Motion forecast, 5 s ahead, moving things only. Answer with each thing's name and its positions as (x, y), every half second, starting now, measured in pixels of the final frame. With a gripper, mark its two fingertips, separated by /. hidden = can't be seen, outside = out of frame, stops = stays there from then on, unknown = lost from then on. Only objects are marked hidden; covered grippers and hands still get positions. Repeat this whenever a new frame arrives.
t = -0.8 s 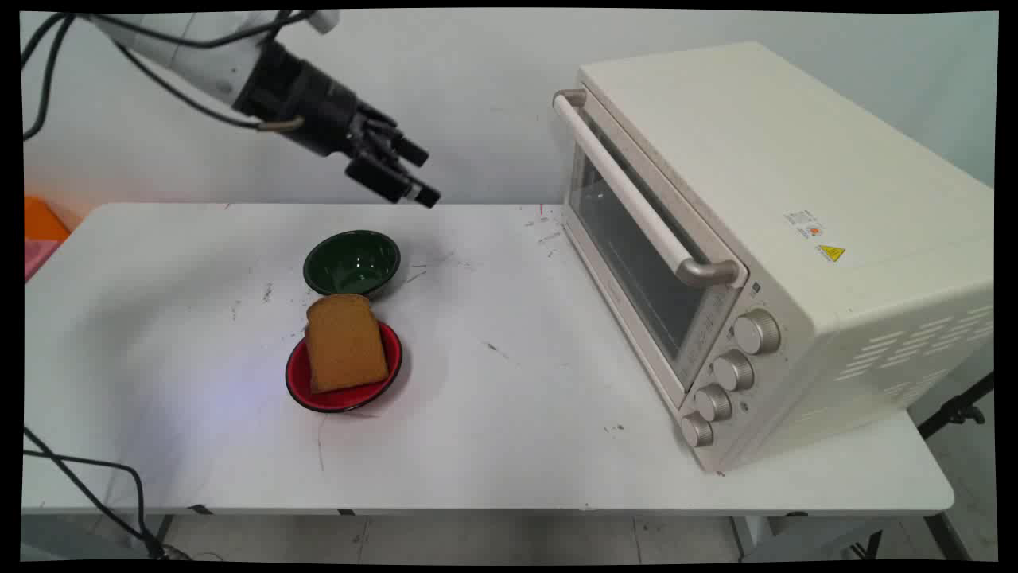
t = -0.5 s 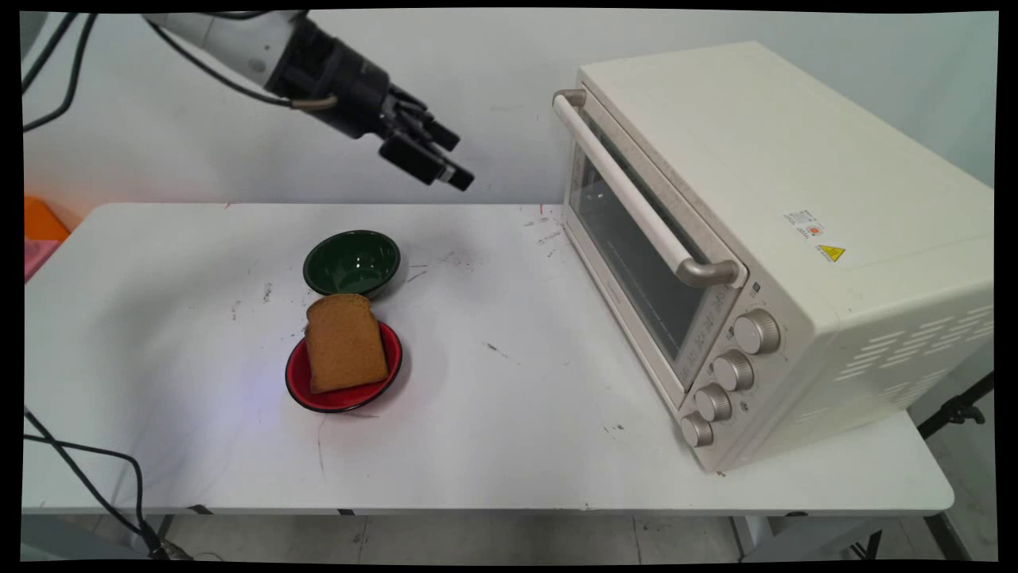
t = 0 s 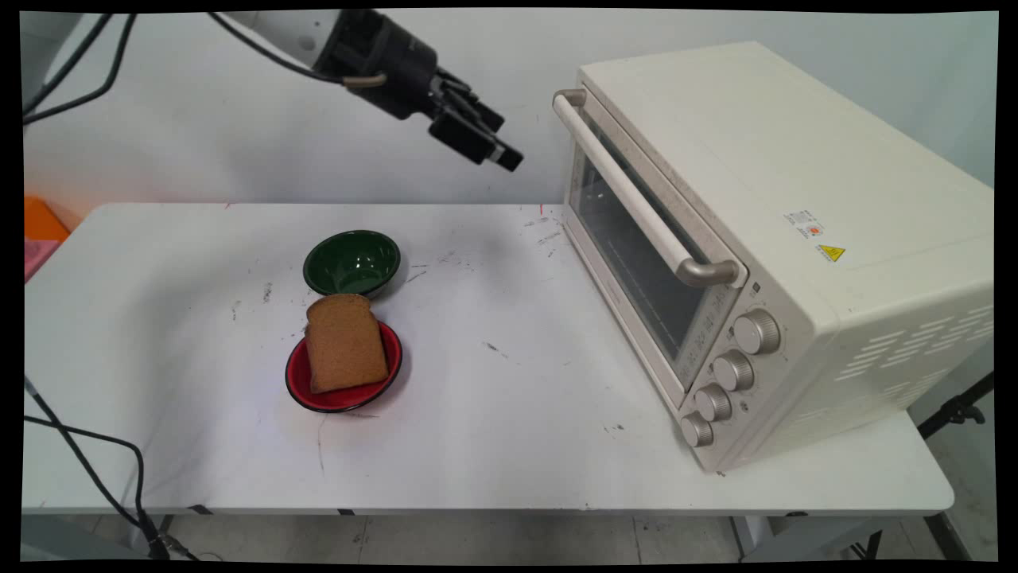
toaster oven glass door with handle: (635, 237) (635, 237) (635, 237) (635, 237) (633, 238) (631, 240) (627, 242) (618, 245) (602, 251) (580, 262) (561, 277)
black robot gripper: (517, 162)/(499, 124) (572, 146)/(552, 108) (610, 133)/(602, 118) (630, 141)/(616, 128) (629, 153)/(615, 140) (627, 165)/(614, 152) (620, 174)/(607, 162) (600, 181)/(589, 169) (571, 200)/(560, 187) (536, 229)/(526, 216) (505, 257)/(496, 245)

